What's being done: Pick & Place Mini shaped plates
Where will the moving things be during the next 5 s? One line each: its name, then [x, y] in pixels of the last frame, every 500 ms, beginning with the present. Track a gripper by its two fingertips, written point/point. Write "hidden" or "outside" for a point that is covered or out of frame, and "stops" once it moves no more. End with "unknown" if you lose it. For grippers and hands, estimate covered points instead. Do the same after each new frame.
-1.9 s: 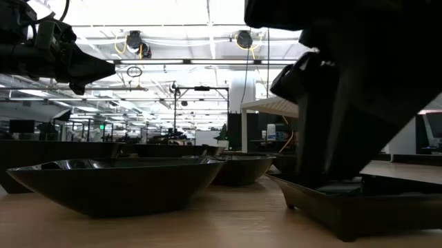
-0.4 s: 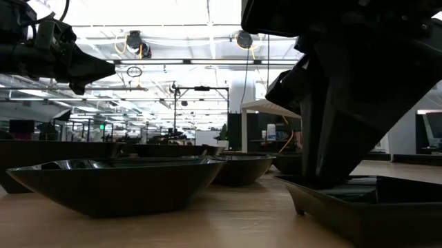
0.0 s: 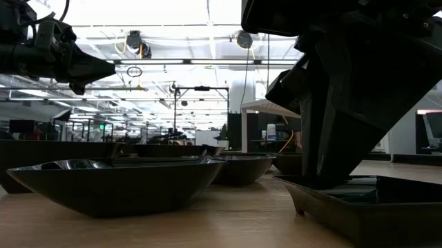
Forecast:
small black rectangular plate: [373, 209] [373, 209] [373, 209] [375, 211] [376, 212] [366, 170] [306, 54] [306, 44] [324, 62] hidden hidden
robot's right gripper: [323, 171]/[315, 172] [323, 171]/[314, 172] [323, 171]/[314, 172] [329, 184]/[320, 185] [331, 186]/[326, 186] [326, 153]/[326, 153] [291, 30]/[291, 30] [303, 45]/[303, 45] [332, 59]/[332, 59] [333, 70]/[333, 70] [332, 89]/[332, 89]

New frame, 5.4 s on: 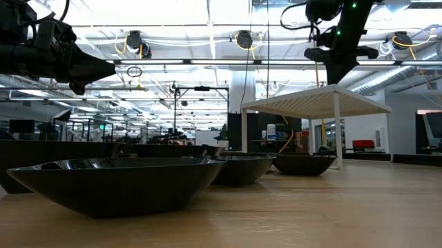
robot's right gripper: [329, 86]/[331, 86] [296, 65]/[301, 69] outside [235, 82]/[236, 84] [248, 132]/[249, 133] [258, 154]/[258, 154] [255, 154]/[256, 154] [256, 154]/[257, 155] [258, 159]/[259, 159] stops

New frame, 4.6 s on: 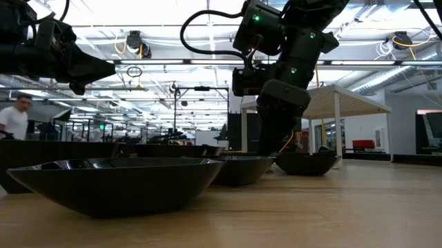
shallow glossy black bowl: [307, 165] [307, 165] [307, 165] [308, 165] [313, 165] [318, 165] stops
robot's right gripper: [256, 158]/[257, 158] [257, 158]/[257, 158] [257, 159]/[257, 159] [258, 156]/[258, 156] [253, 133]/[253, 133] [248, 92]/[248, 92] [227, 124]/[227, 126] [231, 160]/[231, 159] [236, 164]/[235, 163] [235, 144]/[235, 144] [254, 88]/[254, 88]

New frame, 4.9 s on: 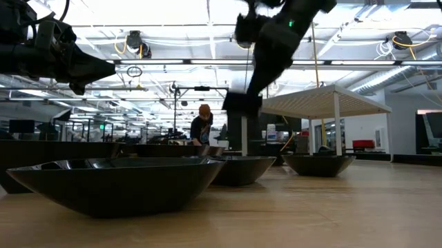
small black rectangular plate: [242, 104] [275, 70] [320, 84] hidden hidden hidden hidden hidden hidden hidden hidden
robot's right gripper: [247, 99]/[247, 99] [281, 66]/[281, 66] [326, 80]/[326, 80] [330, 89]/[331, 89] [328, 88]/[332, 88] [264, 35]/[265, 37] [240, 106]/[240, 106] [246, 138]/[246, 138] [245, 20]/[245, 20] [336, 10]/[336, 10] [373, 35]/[373, 35]

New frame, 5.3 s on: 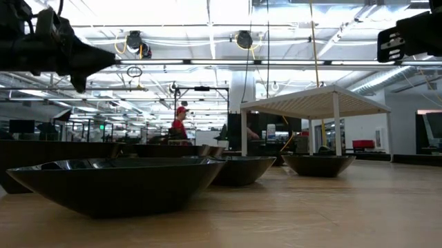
deep black mini dish: [145, 153] [145, 153] [145, 153] [145, 153] [145, 153] [145, 153] [146, 153] [163, 137] [201, 104] [242, 79] [268, 81]
robot's left gripper: [117, 60]/[115, 56] [116, 58]/[115, 53] [122, 61]/[120, 49] [138, 107]/[140, 100] [144, 148]/[147, 148] [145, 152]/[149, 151] [143, 154]/[146, 153] [151, 145]/[152, 145] [195, 77]/[195, 77] [232, 55]/[232, 55] [256, 81]/[256, 81]

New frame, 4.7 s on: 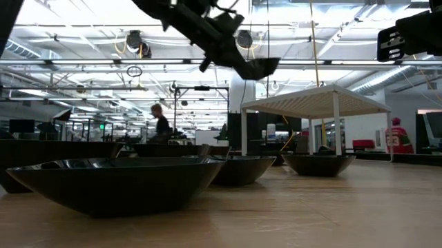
deep black mini dish: [258, 69] [272, 86] [277, 90] stops
robot's left gripper: [246, 68]/[247, 67] [260, 86]/[261, 85] [262, 82]/[264, 80] [254, 63]/[257, 61] [208, 76]/[210, 73] [192, 119]/[195, 118] [197, 142]/[201, 143] [211, 143]/[212, 145] [206, 156]/[207, 158] [206, 156]/[207, 158] [209, 141]/[210, 143]

